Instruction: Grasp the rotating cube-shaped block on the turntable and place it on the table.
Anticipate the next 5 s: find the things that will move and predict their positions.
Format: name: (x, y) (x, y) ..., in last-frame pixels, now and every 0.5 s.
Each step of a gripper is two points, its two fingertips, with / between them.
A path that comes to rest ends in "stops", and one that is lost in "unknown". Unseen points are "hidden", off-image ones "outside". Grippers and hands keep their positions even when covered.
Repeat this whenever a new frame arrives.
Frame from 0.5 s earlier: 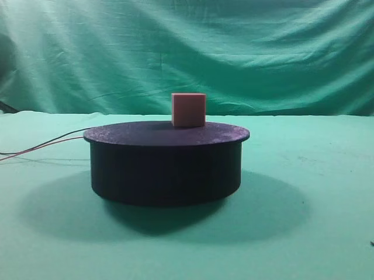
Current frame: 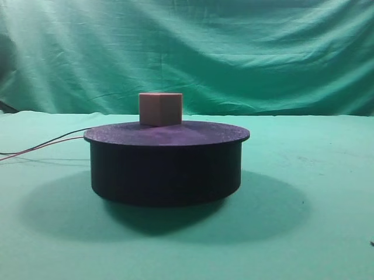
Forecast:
pink cube block: (161, 109) (146, 111) (131, 114) (136, 116) (165, 117) (195, 117) (220, 84) (250, 65) (290, 124) (311, 156) (311, 156)
black robot gripper: outside outside outside outside outside (166, 58)/(239, 84) (184, 76)/(239, 87) (228, 54)/(270, 60) (273, 96)/(327, 100) (298, 119)/(359, 123) outside

